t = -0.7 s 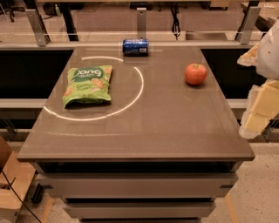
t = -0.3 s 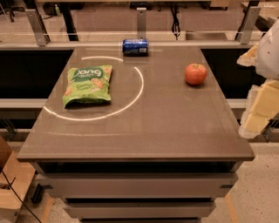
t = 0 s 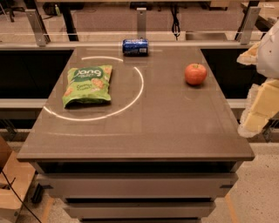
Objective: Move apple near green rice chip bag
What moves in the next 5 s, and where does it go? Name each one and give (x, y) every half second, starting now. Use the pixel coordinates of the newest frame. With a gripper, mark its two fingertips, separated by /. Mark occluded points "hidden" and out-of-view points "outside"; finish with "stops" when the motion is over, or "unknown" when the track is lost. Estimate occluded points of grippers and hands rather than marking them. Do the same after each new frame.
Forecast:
robot gripper: (244, 132)/(238, 60) (232, 122)/(232, 56) (223, 116)/(227, 55) (215, 112)/(223, 53) (204, 105)/(217, 54) (191, 97)/(209, 54) (185, 91)/(208, 56) (185, 86)/(211, 57) (186, 86)/(210, 59) (185, 85)/(205, 62) (183, 81)/(196, 64)

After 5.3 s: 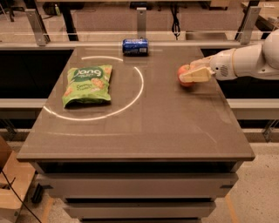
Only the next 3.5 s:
red apple: (188, 76) (178, 67) (174, 64) (165, 66) (142, 72) (122, 80) (116, 84) (113, 85)
robot gripper: (182, 78)/(191, 64) (172, 71)/(180, 54) (167, 69)/(175, 50) (158, 70)/(167, 52) (135, 77)/(143, 59) (116, 84)/(123, 67) (109, 88)/(117, 71) (106, 89)/(114, 72)

